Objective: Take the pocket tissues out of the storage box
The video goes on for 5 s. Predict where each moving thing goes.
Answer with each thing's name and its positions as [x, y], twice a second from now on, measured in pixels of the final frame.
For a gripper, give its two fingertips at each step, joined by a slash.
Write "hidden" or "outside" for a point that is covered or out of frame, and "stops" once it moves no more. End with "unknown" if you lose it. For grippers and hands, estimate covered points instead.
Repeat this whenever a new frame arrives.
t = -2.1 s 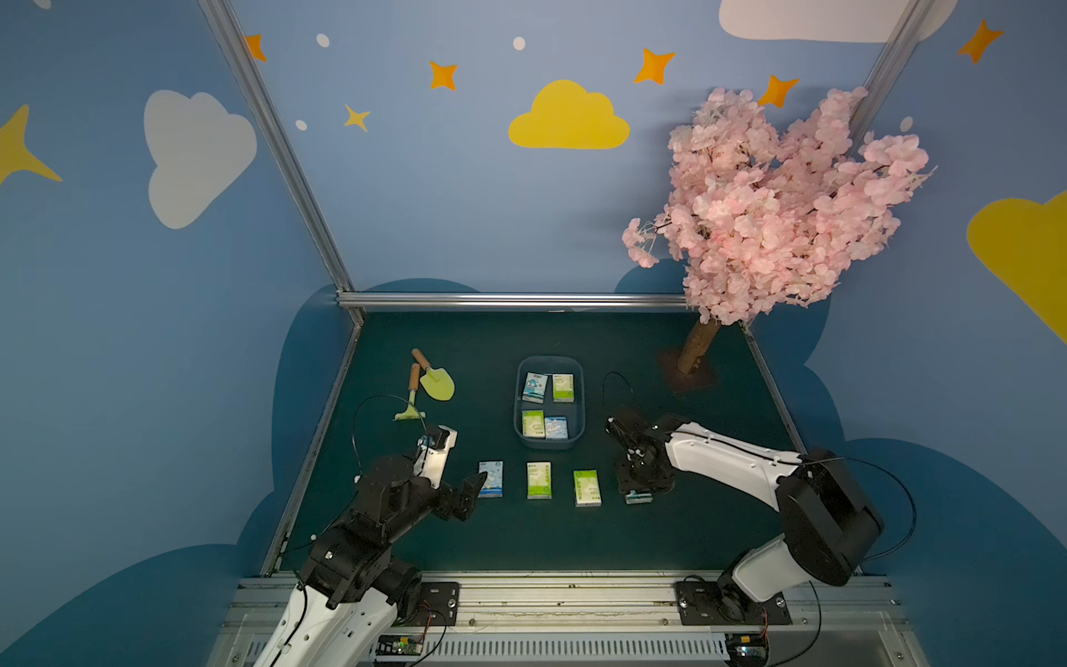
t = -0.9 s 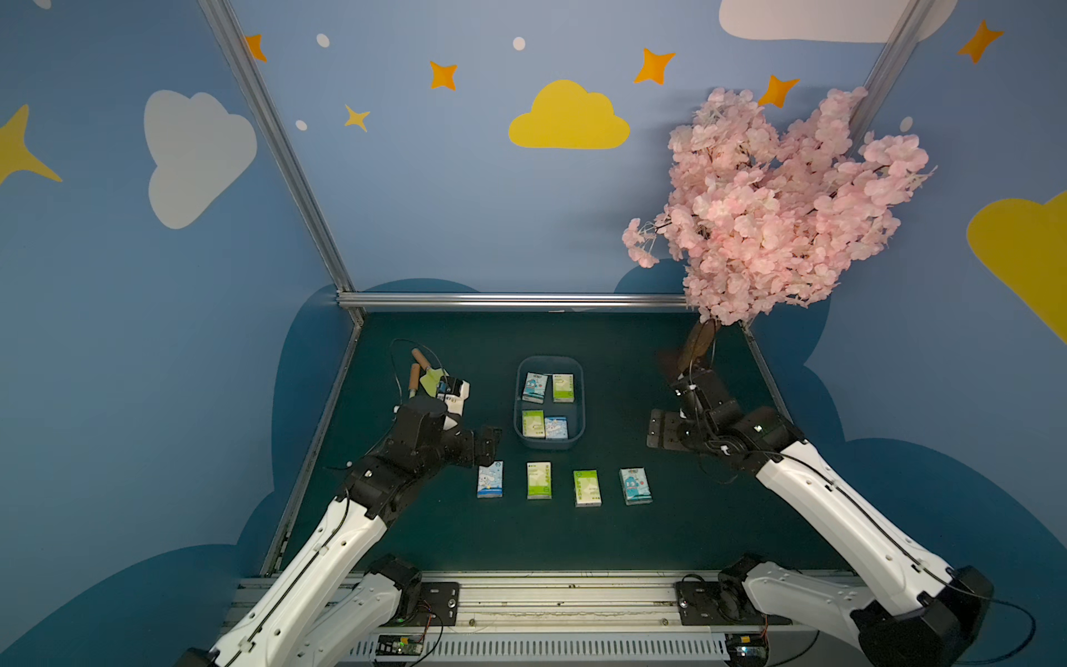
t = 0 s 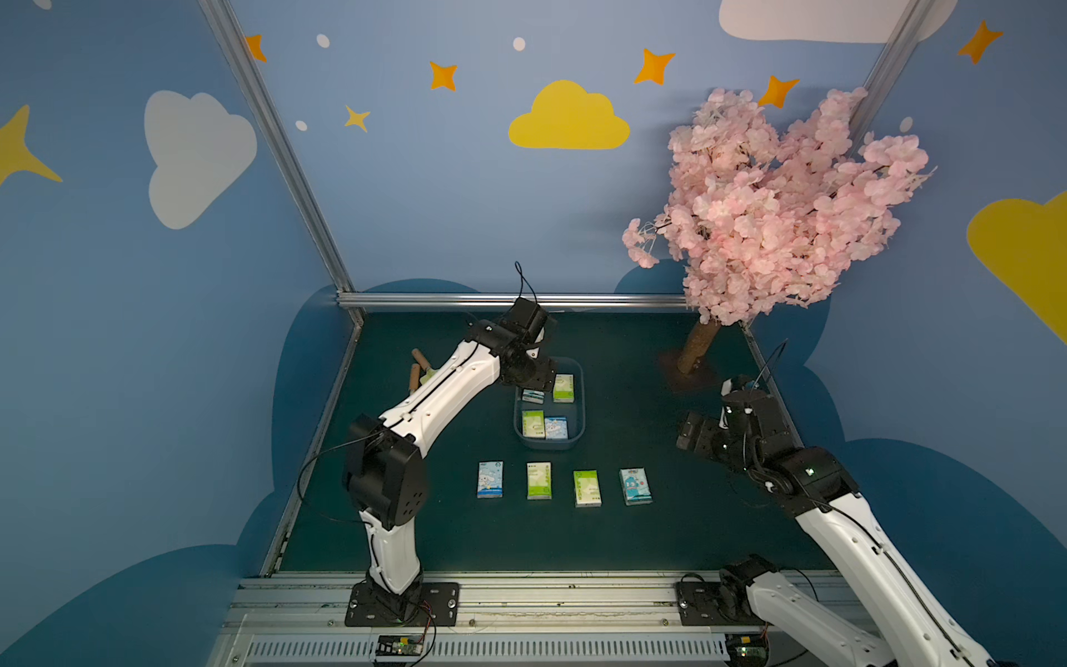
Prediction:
teal tissue pack: [535, 387] [535, 387] [535, 387] [535, 387] [538, 386] [539, 385] [539, 385] [537, 379] [513, 409] [486, 453] [480, 508]
left gripper: [552, 370]/[545, 392] [558, 380]/[535, 384] [557, 391]/[528, 384] [554, 394]/[527, 385] [552, 391]/[528, 385] [551, 389]/[528, 384] [550, 389]/[528, 384] [550, 383]/[527, 378] [526, 412]/[501, 410] [499, 456]/[472, 454] [495, 512]/[465, 510]

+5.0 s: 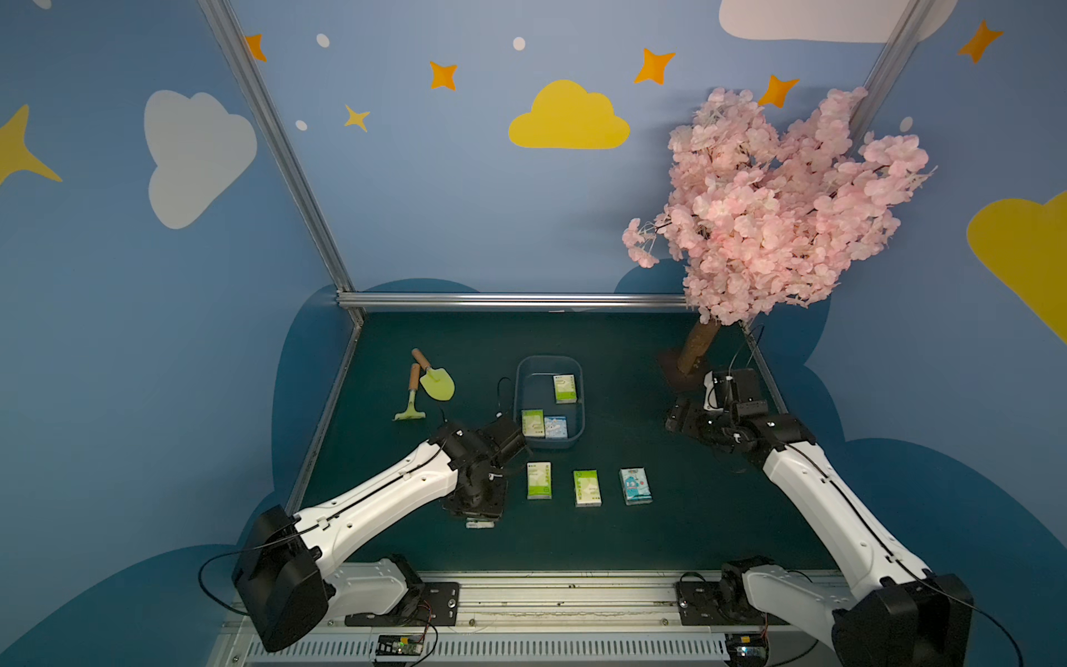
teal tissue pack: [480, 512] [488, 532] stops
left gripper: [495, 515]/[465, 514] [504, 534]/[473, 532] [506, 535]/[471, 533] [515, 524]/[463, 521] [522, 475]/[470, 473] [544, 423]/[497, 422] [563, 389]/[522, 391] [573, 385]/[537, 386] stops
right gripper: [667, 429]/[679, 399] [667, 425]/[680, 395] [669, 425]/[681, 395] [673, 423]/[685, 393] [678, 422]/[691, 392] [687, 426]/[701, 396] [693, 432]/[709, 402] [697, 436]/[713, 406] stops

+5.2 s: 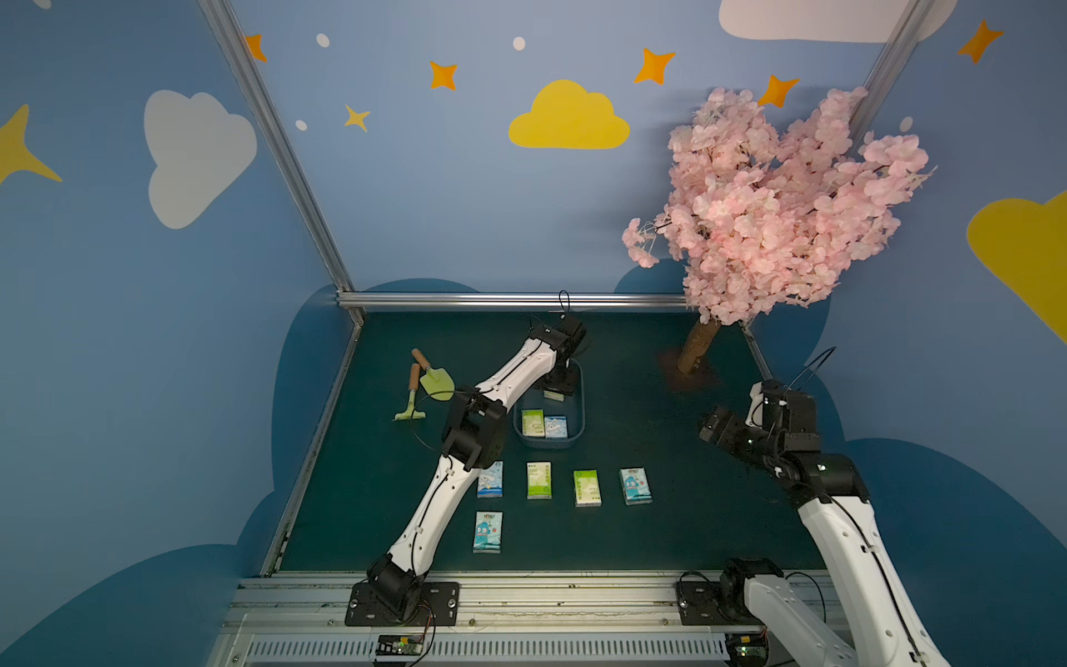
green tissue pack: [555, 389] [556, 392] [555, 400] [528, 452] [524, 491] [525, 516] [529, 527] [537, 532] stops
left gripper: [568, 392]/[544, 387] [569, 395]/[544, 390] [569, 404]/[542, 399] [544, 455]/[515, 452] [539, 493]/[510, 493] [540, 517]/[510, 518] [545, 528]/[514, 529] [554, 534]/[521, 534] [559, 532]/[513, 532] [547, 509]/[497, 513] [507, 443]/[474, 461]
right gripper: [700, 437]/[719, 407] [699, 438]/[717, 409] [698, 440]/[715, 412] [695, 444]/[710, 417] [693, 444]/[708, 417] [691, 445]/[705, 418] [690, 446]/[699, 421] [689, 447]/[693, 424] [689, 447]/[692, 423] [688, 444]/[686, 419] [670, 424]/[670, 398]

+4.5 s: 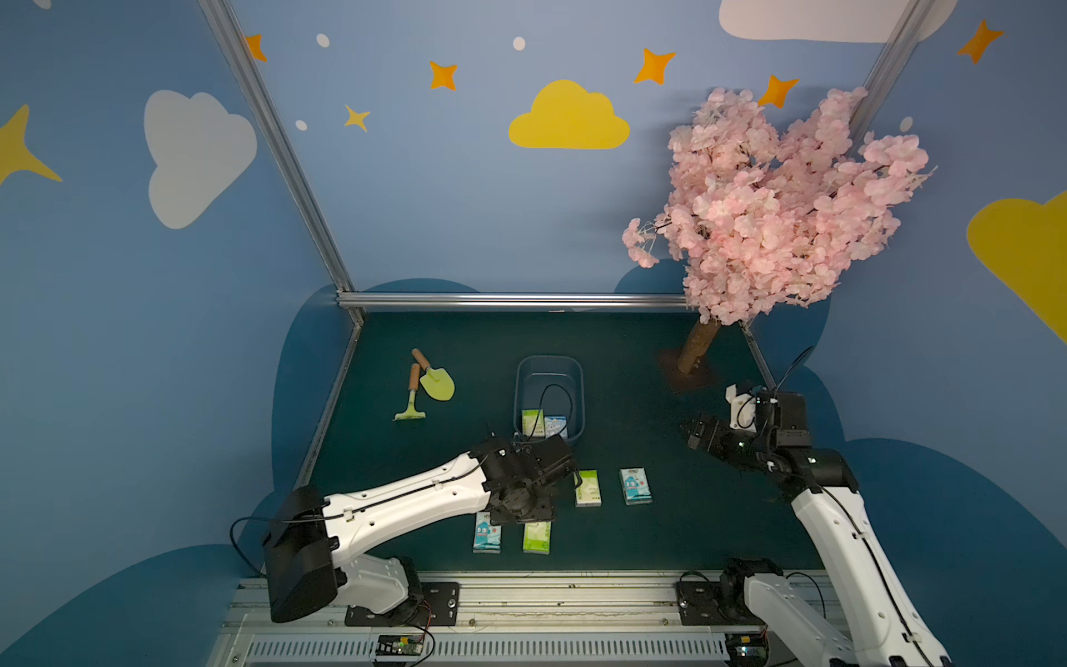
light blue tissue pack: [555, 427] [555, 427] [555, 427] [555, 427] [555, 427] [556, 427] [558, 427] [561, 425] [564, 415] [571, 411] [594, 455]
left gripper: [550, 514]/[499, 517] [509, 445]/[475, 462] [496, 415]/[461, 449] [503, 401]/[479, 427] [514, 408]/[498, 429] [517, 417]/[508, 432] [522, 418]/[513, 433] [525, 420]/[518, 432] [522, 417]/[514, 430] [515, 415]/[505, 430] [500, 425]/[489, 439]
right gripper: [689, 445]/[687, 420] [673, 425]/[673, 399] [619, 413]/[624, 396] [559, 405]/[595, 406] [541, 417]/[585, 413] [544, 427]/[581, 421] [547, 430]/[577, 423] [549, 428]/[575, 423] [552, 416]/[578, 411] [559, 411]/[586, 407] [581, 455]/[609, 451]

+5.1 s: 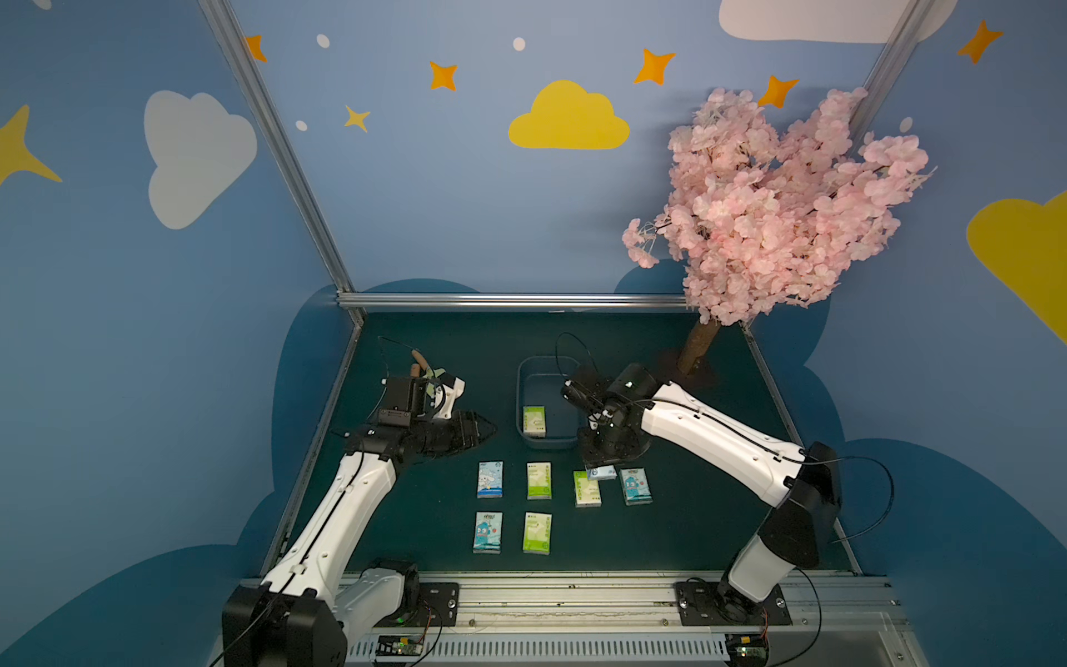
light blue tissue pack: [598, 464] [597, 515] [587, 532] stops
right gripper: [585, 464]/[614, 460] [582, 513]/[614, 509] [572, 529]/[603, 525] [567, 522]/[610, 519] [561, 493]/[611, 491] [554, 422]/[597, 425] [537, 421]/[576, 421] [523, 421]/[557, 418] [523, 420]/[552, 419] [533, 413]/[562, 412] [534, 415]/[562, 412]

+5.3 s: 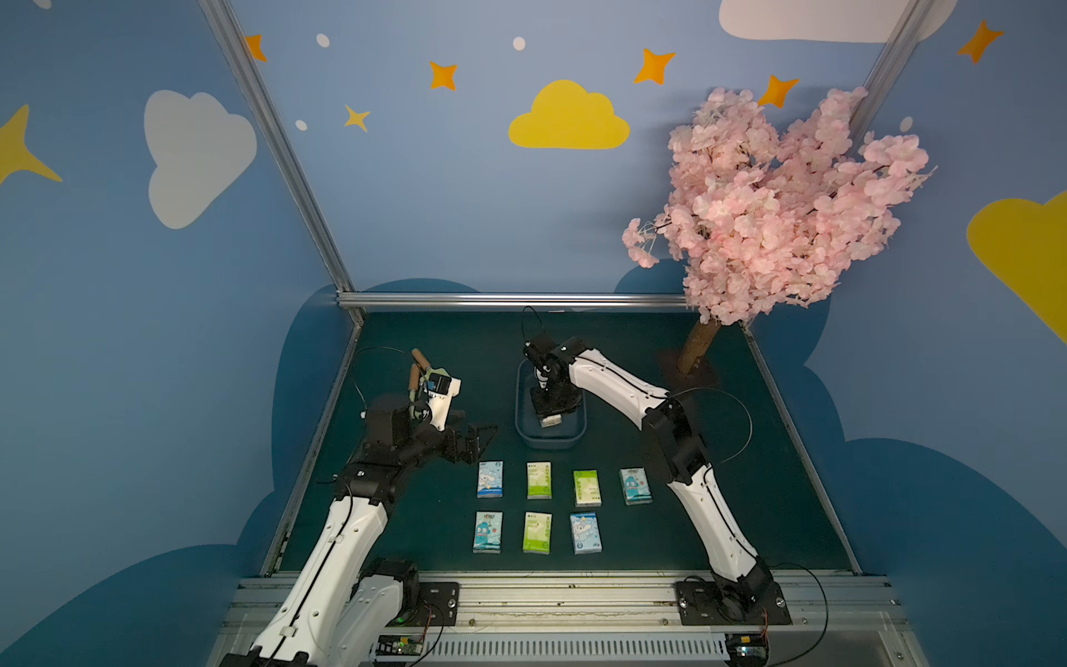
green tissue pack: [549, 414] [575, 410] [625, 459] [658, 509] [658, 535] [649, 537] stops
left gripper: [499, 425]/[478, 455] [499, 425]/[478, 455] [494, 429]/[476, 459] [491, 428]/[475, 458] [490, 427]/[475, 457] [490, 427]/[475, 457] [490, 427]/[475, 457] [490, 427]/[475, 457] [490, 427]/[475, 457] [485, 427]/[472, 457] [477, 425]/[465, 459]
right gripper: [537, 415]/[562, 410] [563, 414]/[589, 407] [613, 463]/[640, 458] [644, 511]/[673, 507] [643, 537]/[673, 534] [634, 537]/[664, 535] [638, 531]/[656, 515] [654, 513]/[656, 479] [694, 466]/[700, 434] [691, 450]/[695, 422] [679, 434]/[682, 409]

